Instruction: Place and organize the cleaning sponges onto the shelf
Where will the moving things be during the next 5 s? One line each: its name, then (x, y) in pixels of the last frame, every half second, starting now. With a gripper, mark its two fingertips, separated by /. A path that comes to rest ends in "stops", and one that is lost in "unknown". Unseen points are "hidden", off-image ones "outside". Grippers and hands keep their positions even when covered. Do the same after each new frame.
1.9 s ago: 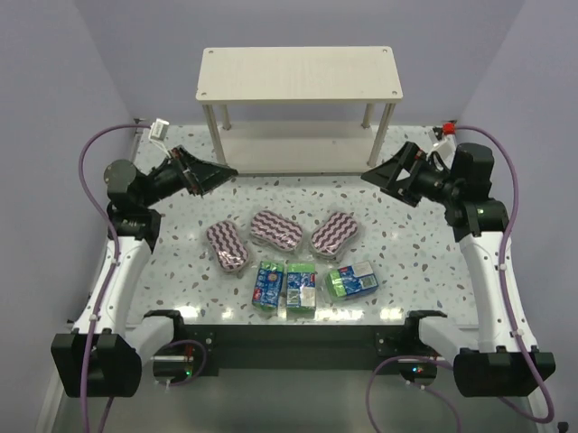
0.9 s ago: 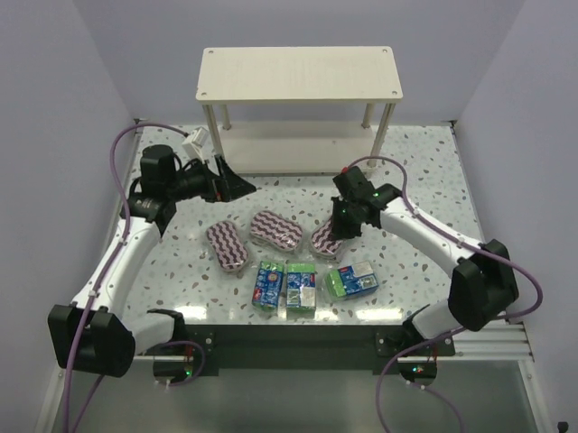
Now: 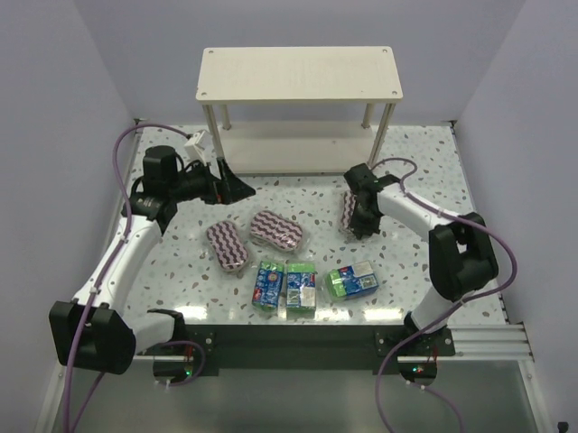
purple zigzag sponge pack: (355, 215) (358, 211) (359, 210) (358, 209) (364, 215) (352, 189) (339, 160) (329, 141) (337, 141) (346, 139) (343, 136)
robot's left gripper: (236, 189)/(254, 190) (237, 189)/(255, 190) (237, 189)/(255, 189) (237, 189)/(256, 189) (237, 188)/(256, 189) (238, 187)/(256, 188) (239, 182)/(257, 182) (237, 177)/(256, 177) stops
robot's right gripper: (359, 238)/(360, 238) (360, 224)/(380, 232) (358, 220)/(370, 236) (357, 225)/(364, 237) (366, 235)/(366, 235) (354, 207)/(354, 207) (335, 170)/(335, 170) (325, 151)/(325, 151) (329, 152)/(329, 152) (346, 152)/(346, 152) (343, 150)/(343, 150)

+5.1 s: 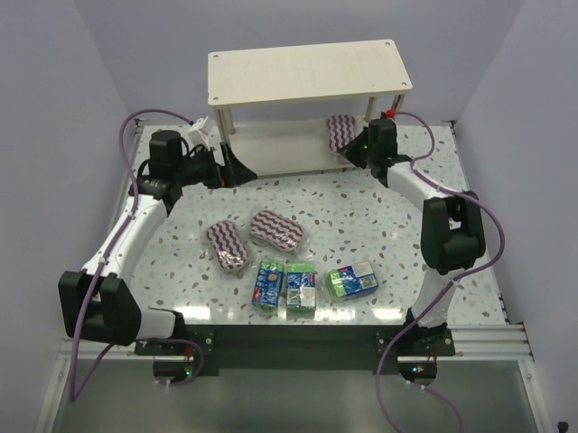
purple zigzag sponge pack: (276, 231) (276, 231) (276, 231) (276, 231) (276, 231) (276, 231) (276, 231) (276, 231) (276, 229) (289, 220) (302, 169)
robot's left gripper: (237, 175)/(256, 175) (237, 176)/(256, 175) (238, 175)/(256, 174) (238, 176)/(256, 175) (238, 176)/(256, 175) (239, 177)/(257, 176) (238, 176)/(256, 175) (237, 186)/(255, 186) stops
robot's right gripper: (341, 150)/(341, 150) (338, 157)/(338, 157) (336, 153)/(336, 153) (341, 149)/(341, 149) (339, 146)/(346, 148) (337, 148)/(357, 154) (308, 192)/(326, 196) (293, 236)/(311, 242) (293, 239)/(302, 244) (301, 232)/(301, 232) (313, 167)/(313, 167)

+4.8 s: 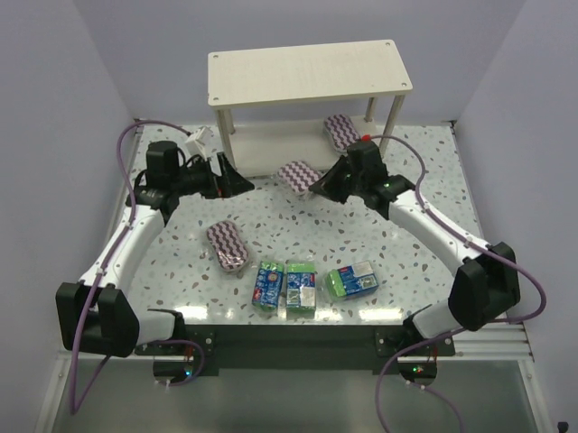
purple zigzag sponge pack: (301, 179) (303, 158) (303, 143) stops
robot's left gripper: (235, 186)/(253, 185) (234, 183)/(253, 182) (234, 183)/(252, 182) (233, 183)/(252, 182) (233, 183)/(252, 183) (214, 189)/(236, 184) (190, 193)/(215, 182) (187, 197)/(212, 186) (186, 199)/(212, 187) stops
robot's right gripper: (311, 188)/(311, 188) (308, 162)/(308, 162) (304, 154)/(304, 154) (304, 156)/(304, 156) (297, 147)/(306, 163) (271, 180)/(277, 184) (234, 256)/(249, 259) (229, 266)/(247, 271) (228, 254)/(246, 260) (247, 224)/(262, 231) (246, 241)/(262, 245)

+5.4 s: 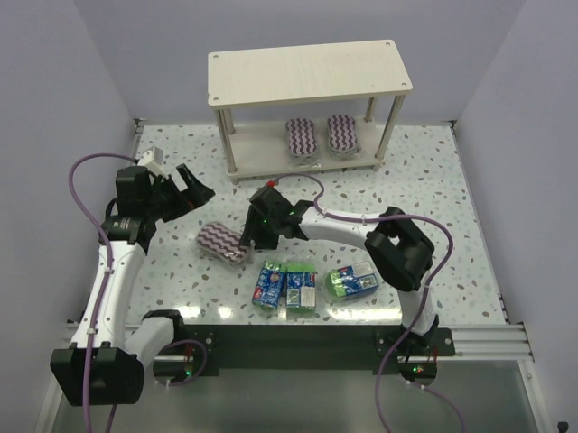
purple zigzag sponge pack: (223, 243) (216, 242) (214, 242) (217, 242) (232, 217) (254, 167) (260, 147) (259, 146) stops
robot's left gripper: (187, 204)/(212, 192) (187, 204)/(212, 192) (188, 204)/(213, 192) (188, 205)/(213, 193) (188, 205)/(213, 193) (190, 206)/(214, 193) (192, 206)/(216, 193) (192, 206)/(216, 193) (193, 204)/(217, 191) (197, 204)/(219, 192) (207, 229)/(227, 218)
robot's right gripper: (241, 243)/(255, 246) (236, 246)/(247, 249) (232, 246)/(245, 250) (230, 247)/(230, 247) (256, 223)/(256, 223) (275, 178)/(275, 178) (271, 155)/(271, 155) (265, 151)/(265, 151) (261, 150)/(270, 159) (269, 154)/(284, 164) (269, 298)/(282, 294)

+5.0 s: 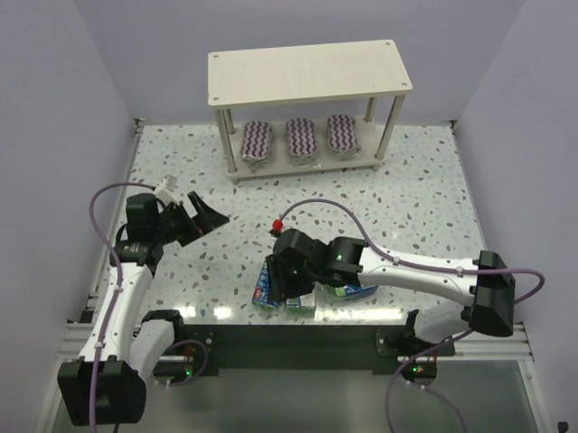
green sponge pack with blue label: (269, 286) (269, 286) (267, 283) (255, 245) (257, 227) (268, 226) (272, 226) (272, 226) (271, 225) (271, 205) (293, 113)
robot's left gripper: (207, 229)/(227, 218) (208, 231)/(227, 219) (207, 230)/(227, 218) (206, 228)/(226, 217) (200, 226)/(222, 215) (198, 226)/(220, 215) (198, 228)/(221, 216) (199, 229)/(221, 216) (199, 228)/(222, 216) (199, 227)/(221, 214) (200, 214)/(222, 202)
robot's right gripper: (269, 298)/(282, 294) (274, 297)/(288, 297) (269, 290)/(278, 291) (269, 245)/(270, 245) (266, 226)/(267, 225) (262, 240)/(281, 226) (291, 223)/(308, 230) (276, 222)/(288, 232) (278, 230)/(290, 240) (282, 230)/(282, 230) (304, 130)/(304, 130)

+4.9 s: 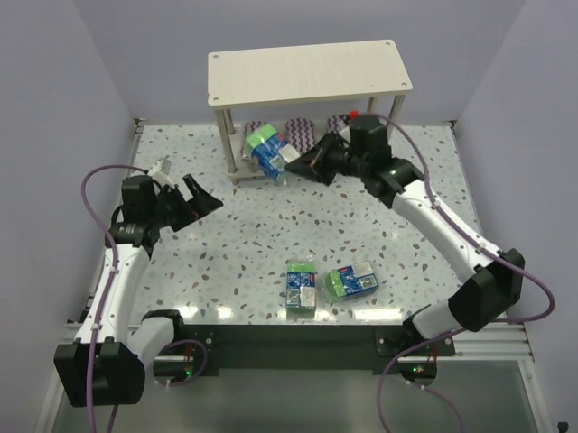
green sponge pack with blue label: (273, 152) (334, 67) (360, 55) (364, 58) stops
green sponge pack with blue label: (301, 287) (301, 287) (301, 287) (301, 287) (301, 287) (301, 287) (301, 287) (301, 285) (302, 267) (298, 229) (298, 229)
robot's left gripper: (199, 215)/(221, 203) (203, 212)/(223, 199) (205, 211)/(225, 198) (205, 209)/(225, 197) (206, 210)/(225, 197) (215, 211)/(233, 201) (258, 275)/(278, 275) (279, 284)/(296, 285) (293, 254)/(295, 254) (278, 222)/(298, 227) (275, 249)/(292, 243)
robot's right gripper: (288, 167)/(288, 167) (350, 61)/(350, 61) (367, 69)/(367, 69) (368, 67)/(368, 67) (368, 49)/(372, 68) (383, 122)/(394, 137) (355, 231)/(372, 241) (354, 243)/(371, 251) (353, 241)/(370, 249) (350, 235)/(366, 244) (349, 238)/(366, 246)

